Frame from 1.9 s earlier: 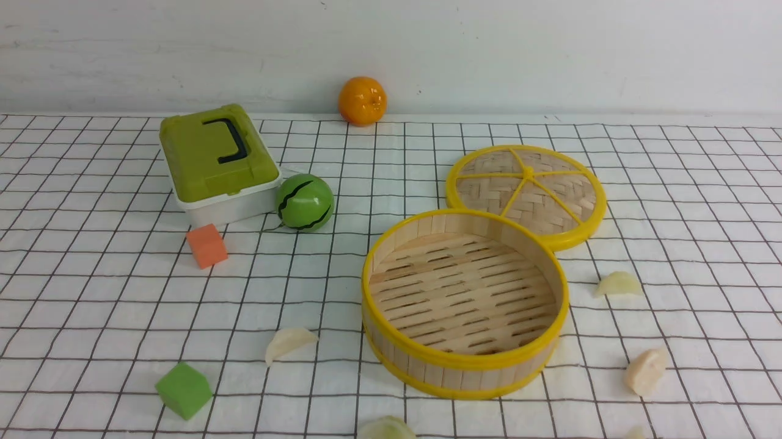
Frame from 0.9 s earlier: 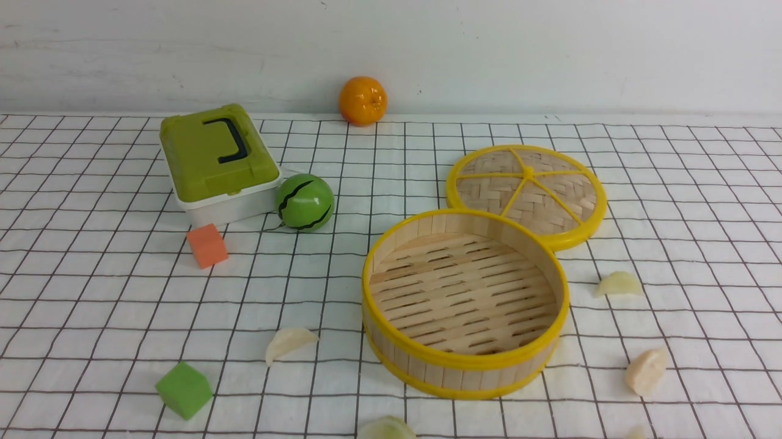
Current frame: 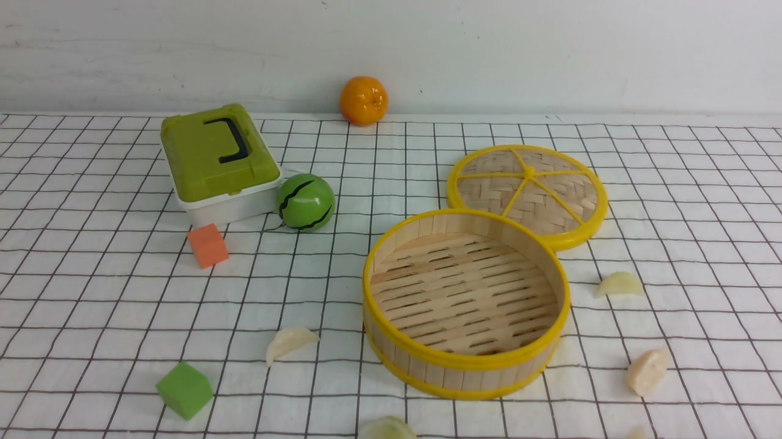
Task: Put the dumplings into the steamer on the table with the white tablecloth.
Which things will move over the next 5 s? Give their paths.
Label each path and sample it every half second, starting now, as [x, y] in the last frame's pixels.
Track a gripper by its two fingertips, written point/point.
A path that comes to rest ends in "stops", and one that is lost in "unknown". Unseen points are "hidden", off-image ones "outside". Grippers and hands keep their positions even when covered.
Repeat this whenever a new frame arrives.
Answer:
white dumpling: [291, 344] [291, 344] [291, 344] [291, 344] [291, 344] [291, 344] [291, 344] [291, 344] [290, 346] [295, 313] [433, 206]
robot's left gripper: outside outside outside outside outside [12, 319]/[31, 317] [194, 313]/[232, 324] [265, 323]/[298, 343] [281, 322]/[310, 342] [288, 313]/[304, 322] [463, 189]/[485, 193]

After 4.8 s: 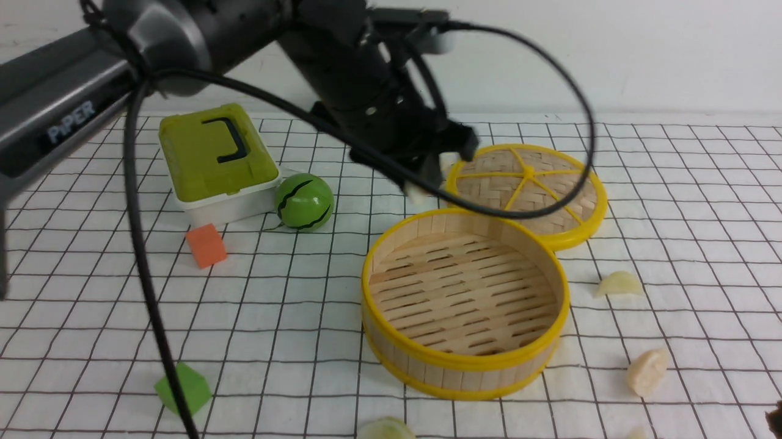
white dumpling: [420, 188] [458, 241] [484, 271] stops
pale green dumpling: [386, 430] [386, 430] [386, 430] [386, 430] [386, 430] [386, 430] [386, 430] [386, 430] [400, 397] [434, 312] [468, 227]
robot's left gripper: [410, 182]/[430, 186] [468, 258]/[487, 262] [466, 267]/[505, 273] [428, 134]/[488, 144] [297, 341]/[348, 380] [335, 374]/[382, 411] [365, 392]/outside [384, 408]/outside [394, 426]/outside [404, 382]/[413, 398] [453, 212]/[471, 216]
robot's right gripper: [781, 424]/outside outside outside outside outside outside outside outside outside outside outside

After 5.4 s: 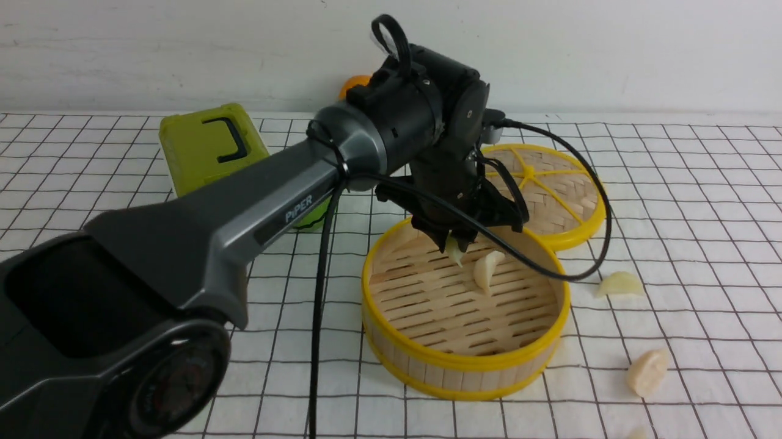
pale green dumpling: [457, 246] [445, 273] [448, 271] [448, 271] [448, 271] [448, 271] [448, 271] [448, 271] [448, 271] [448, 271] hidden
pale green dumpling: [635, 435] [635, 435] [635, 435] [635, 435] [635, 435] [635, 435] hidden hidden hidden [491, 288] [445, 301]
robot's left gripper: [450, 237]/[466, 240] [437, 265]/[456, 270] [400, 125]/[440, 139] [208, 209]/[218, 213] outside outside outside outside outside outside outside
robot's right gripper: outside outside outside outside [690, 422]/[737, 407] [677, 373]/[732, 376] outside/[654, 435] outside outside [555, 283]/[580, 278] [432, 296]/[453, 289]

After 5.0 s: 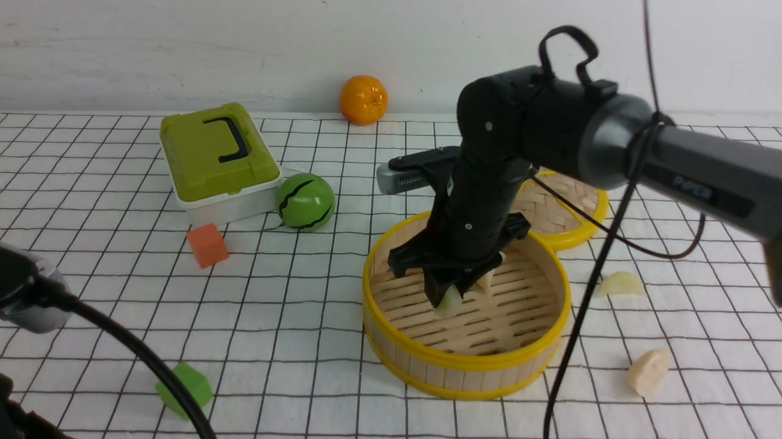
white dumpling: [646, 372] [646, 372] [646, 372] [645, 367] [643, 353] [640, 338] [548, 305] [496, 309] [487, 310] stops
robot's left gripper: outside outside outside [114, 420]/[128, 427] [118, 425]/[133, 432] stops
robot's right gripper: [433, 295]/[455, 288] [419, 309]/[455, 298] [537, 287]/[586, 263] [666, 339]/[722, 345] [623, 363]/[672, 373] [634, 371]/[664, 374] [509, 269]/[534, 263] [469, 301]/[493, 295] [470, 304]/[507, 292] [593, 233]/[632, 216] [622, 291]/[643, 270]

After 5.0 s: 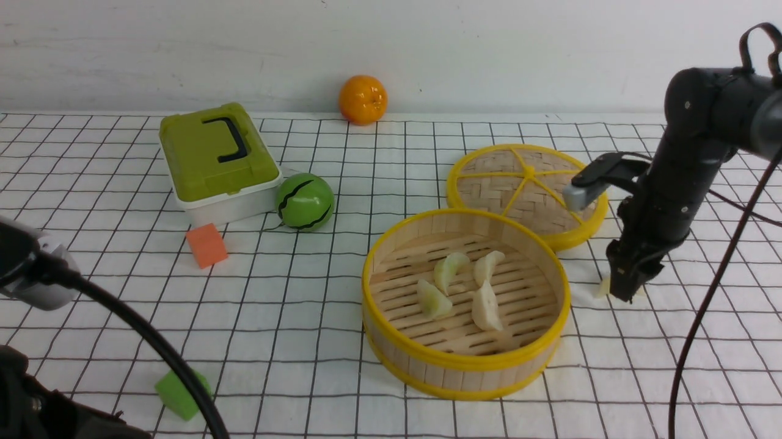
pale green dumpling: [620, 284] [607, 262] [578, 199] [554, 227] [532, 278] [519, 298] stops
robot's left gripper: [115, 423]/[135, 434] [121, 425]/[141, 436] [122, 426]/[143, 437] [118, 430]/outside [112, 438]/outside outside outside stops
robot's right gripper: [619, 295]/[639, 272] [619, 291]/[628, 278] [581, 185]/[599, 178] [507, 277]/[525, 269] [521, 308]/[545, 299] [521, 227]/[558, 213] [572, 213]/[585, 203] [722, 262]/[730, 252] [772, 386]/[779, 369] outside outside

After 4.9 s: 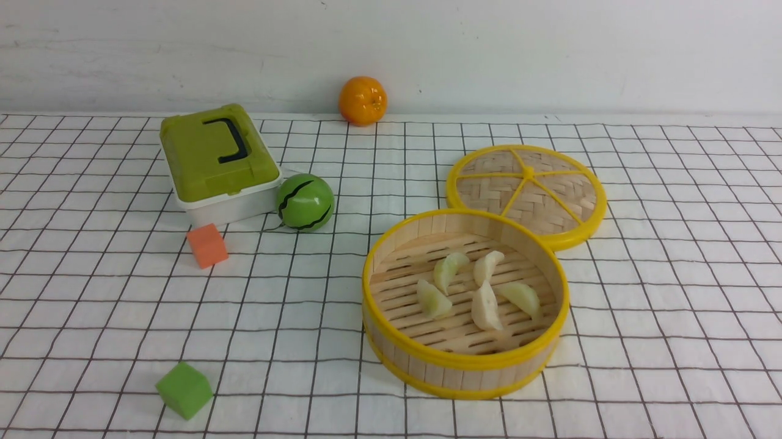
robot's left gripper: outside outside outside outside outside [44, 392]/[44, 392] outside outside outside stops

